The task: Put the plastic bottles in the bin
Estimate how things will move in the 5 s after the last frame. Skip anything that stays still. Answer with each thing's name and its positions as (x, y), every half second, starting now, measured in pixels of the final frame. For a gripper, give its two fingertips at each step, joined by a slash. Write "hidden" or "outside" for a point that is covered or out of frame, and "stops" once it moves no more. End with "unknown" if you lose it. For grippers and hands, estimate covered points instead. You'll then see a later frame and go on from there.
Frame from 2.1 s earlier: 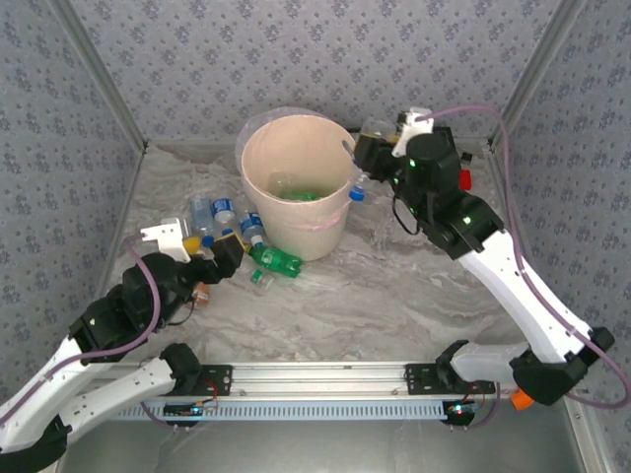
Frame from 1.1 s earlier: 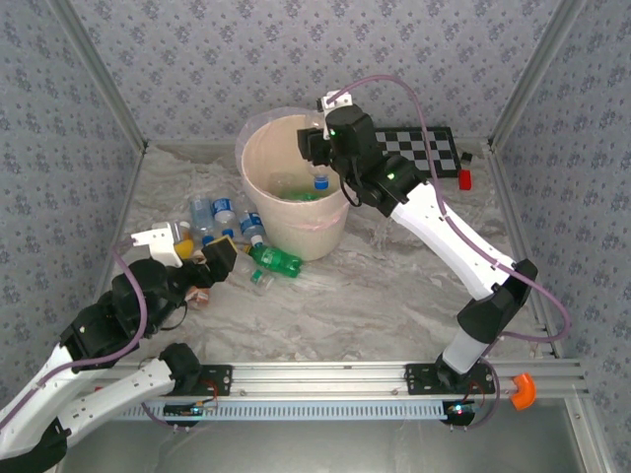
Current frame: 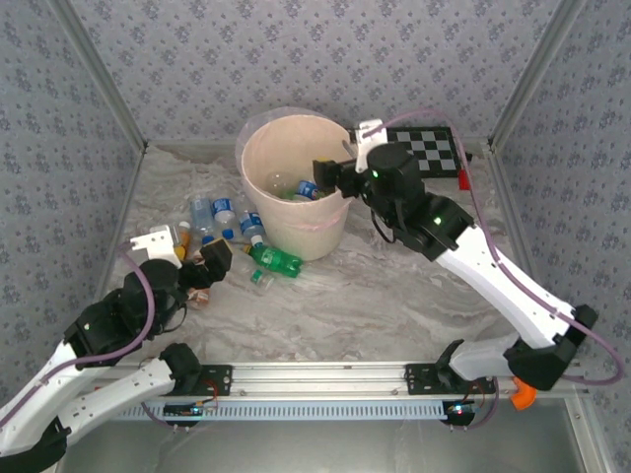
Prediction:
clear bottle with teal band: hidden hidden hidden (160, 288) (160, 288) (160, 288) (169, 295) (169, 296) (163, 294) (148, 256) (168, 179)
brown-labelled drink bottle: (198, 281) (198, 281) (198, 281) (198, 281) (198, 281) (198, 281) (198, 281) (206, 280) stops
robot's left gripper: (184, 249)/(222, 240) (167, 287)/(200, 264) (148, 313)/(171, 280) (139, 328)/(153, 293) (132, 323)/(147, 287) (132, 312)/(147, 278) (151, 312)/(165, 279) (156, 312)/(172, 281) (161, 311)/(171, 290) (152, 287)/(162, 264) (182, 212)/(198, 192)
robot's right gripper: (323, 159)/(366, 149) (343, 206)/(382, 194) (348, 215)/(384, 202) (343, 213)/(378, 201) (343, 212)/(377, 201) (348, 214)/(383, 203) (356, 219)/(390, 211) (359, 216)/(392, 209) (360, 214)/(393, 209) (362, 215)/(394, 209) (369, 222)/(400, 216)

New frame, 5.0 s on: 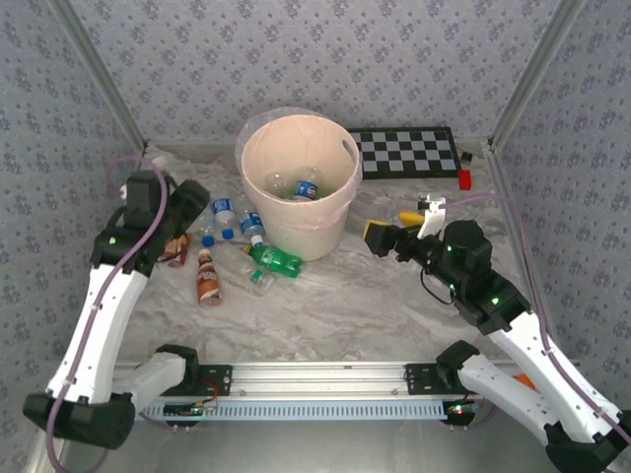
clear bottle with teal band: (168, 179) (255, 131) (306, 123) (317, 168) (323, 177) stops
brown-labelled drink bottle: (207, 280) (203, 281) (200, 281) (194, 281) (193, 281) (193, 281) (192, 281) (194, 281) (200, 280) stops
robot's left gripper: (181, 213)/(197, 193) (251, 146)/(272, 131) (307, 139)/(328, 126) (303, 145)/(332, 127) (284, 140)/(318, 120) (237, 173)/(272, 154) (184, 233)/(217, 211) (170, 288)/(198, 261) (183, 297)/(206, 272) (192, 305)/(211, 283) (191, 299)/(213, 279)
robot's right gripper: (369, 222)/(400, 216) (366, 229)/(398, 223) (371, 227)/(405, 222) (371, 227)/(405, 222) (370, 227)/(405, 221) (355, 222)/(390, 216) (331, 217)/(363, 206) (326, 221)/(357, 206) (331, 223)/(362, 208) stops

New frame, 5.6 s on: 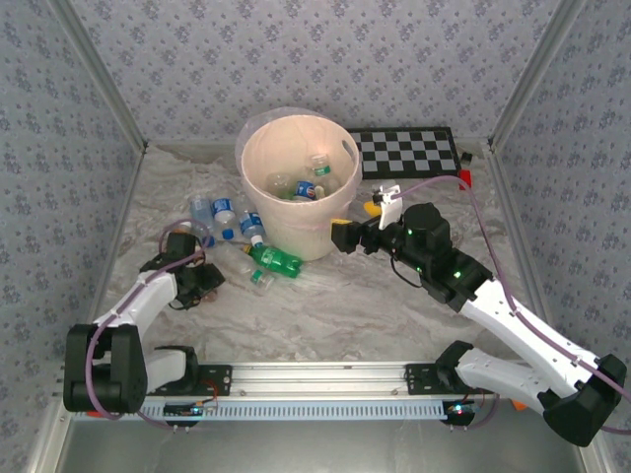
brown-labelled drink bottle: (203, 276) (203, 266) (199, 229) (242, 166) (278, 132) (289, 160) (290, 186) stops
robot's left gripper: (197, 296)/(216, 282) (199, 287)/(217, 275) (196, 260)/(214, 248) (218, 191)/(244, 191) (244, 138)/(271, 147) (254, 136)/(290, 154) (232, 143)/(276, 158) (169, 199)/(215, 196) (181, 270)/(211, 250) (212, 274)/(235, 251) (219, 276)/(240, 253)
robot's right gripper: (333, 220)/(365, 207) (334, 220)/(366, 206) (343, 218)/(376, 205) (354, 218)/(387, 205) (361, 221)/(395, 209) (365, 223)/(398, 210) (355, 224)/(388, 210) (333, 224)/(365, 207) (325, 227)/(357, 206) (329, 232)/(361, 209) (330, 231)/(361, 209)

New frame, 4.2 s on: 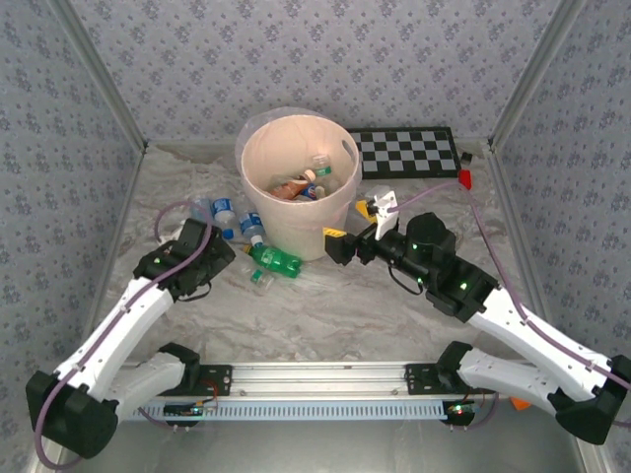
clear bottle with green band and white cap: (246, 269) (246, 269) (245, 275) (242, 278) (230, 258) (217, 235) (247, 173) (297, 156) (311, 177) (314, 182) (314, 184)
robot's left gripper: (195, 276)/(221, 253) (216, 273)/(238, 250) (220, 276)/(240, 253) (225, 271)/(238, 257) (205, 262)/(219, 244) (191, 220)/(207, 202) (224, 147)/(246, 136) (281, 125)/(306, 121) (280, 131)/(323, 130) (241, 148)/(285, 144) (152, 201)/(193, 185)
robot's right gripper: (325, 229)/(356, 206) (330, 232)/(361, 209) (330, 231)/(361, 209) (329, 231)/(361, 209) (328, 232)/(359, 210) (324, 239)/(354, 215) (327, 236)/(359, 213) (335, 236)/(368, 213) (336, 236)/(370, 213) (328, 238)/(362, 215) (304, 242)/(336, 216)

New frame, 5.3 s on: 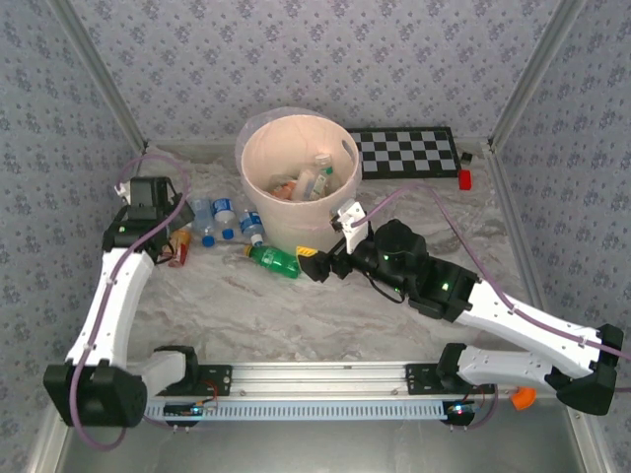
amber tea bottle with red label: (179, 245) (179, 245) (178, 245) (183, 244) (188, 243) (186, 242) (191, 227) (217, 190) (273, 146) (315, 159) (328, 185)
robot's left gripper: (138, 228)/(175, 208) (148, 234)/(180, 213) (151, 243)/(183, 226) (166, 244)/(194, 227) (174, 252)/(198, 236) (177, 252)/(195, 240) (177, 241)/(195, 227) (204, 206)/(224, 195) (257, 158)/(280, 151) (293, 162)/(322, 156) (268, 166)/(307, 157)
robot's right gripper: (299, 247)/(331, 218) (315, 258)/(345, 229) (320, 256)/(350, 228) (322, 254)/(353, 227) (324, 253)/(354, 226) (326, 252)/(357, 225) (327, 246)/(359, 222) (322, 229)/(355, 206) (321, 226)/(355, 204) (329, 227)/(363, 205) (323, 229)/(357, 207)

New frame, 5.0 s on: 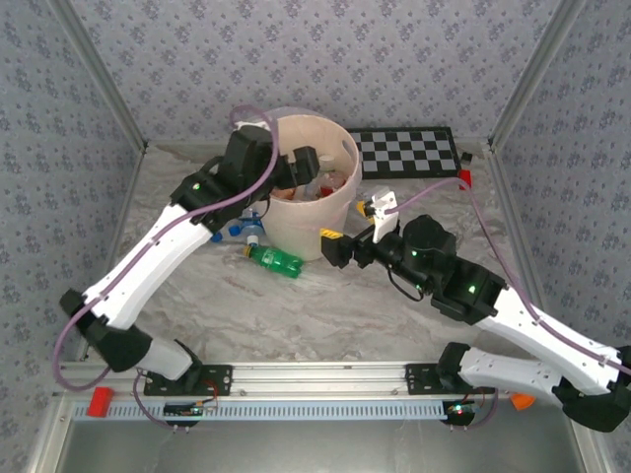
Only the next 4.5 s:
robot's left gripper: (269, 166)/(308, 157) (208, 201)/(247, 189) (173, 262)/(207, 244) (158, 287)/(188, 266) (157, 290)/(188, 269) (156, 292)/(187, 271) stops
robot's right gripper: (323, 229)/(357, 207) (298, 244)/(330, 220) (272, 260)/(288, 241) (252, 274)/(265, 255) (259, 274)/(272, 254) (257, 271)/(270, 251) (260, 274)/(273, 252) (269, 273)/(282, 250) (272, 273)/(282, 258) (262, 268)/(273, 252)

